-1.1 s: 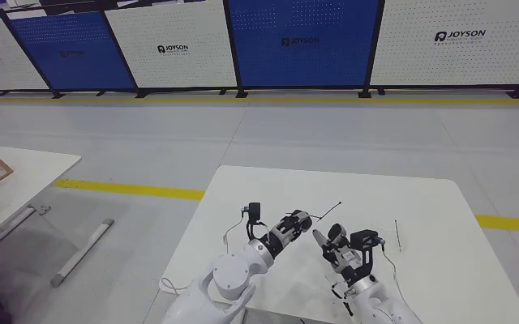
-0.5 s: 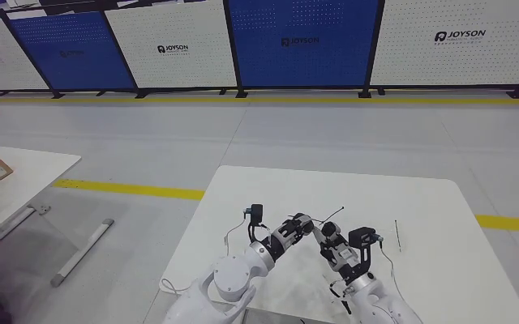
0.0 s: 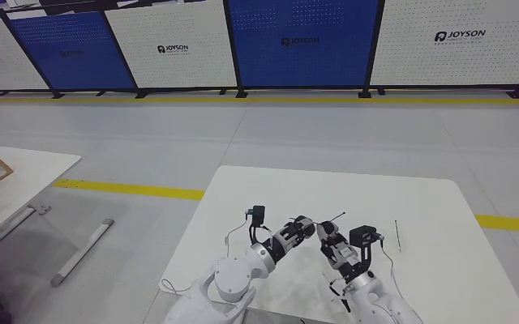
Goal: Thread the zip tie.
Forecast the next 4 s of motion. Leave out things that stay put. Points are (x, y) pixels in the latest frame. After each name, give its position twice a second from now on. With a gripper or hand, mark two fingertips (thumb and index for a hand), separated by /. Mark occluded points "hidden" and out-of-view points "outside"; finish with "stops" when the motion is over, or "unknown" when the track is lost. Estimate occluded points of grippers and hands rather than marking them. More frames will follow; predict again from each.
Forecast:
black zip tie 1: (307, 221) (308, 220) (308, 220) (308, 219) (308, 218) (307, 217) (302, 213) (292, 211) (284, 210)
black zip tie 2: (332, 220) (330, 221) (327, 222) (322, 224) (316, 226) (318, 227) (324, 221) (308, 219) (296, 217)
robot's left gripper: (311, 218)/(311, 218) (312, 218)/(312, 217) (314, 217)/(314, 217) (314, 216)/(314, 215) (314, 215)/(314, 215) (316, 215)/(316, 215) (299, 205)/(299, 204) (290, 206)/(290, 205) (282, 204)/(282, 204)
robot's right gripper: (315, 225)/(321, 223) (318, 224)/(318, 224) (318, 225)/(318, 225) (318, 226)/(318, 226) (318, 228)/(318, 228) (318, 228)/(318, 228) (323, 224)/(336, 221) (366, 226)/(387, 225) (390, 220)/(403, 226)

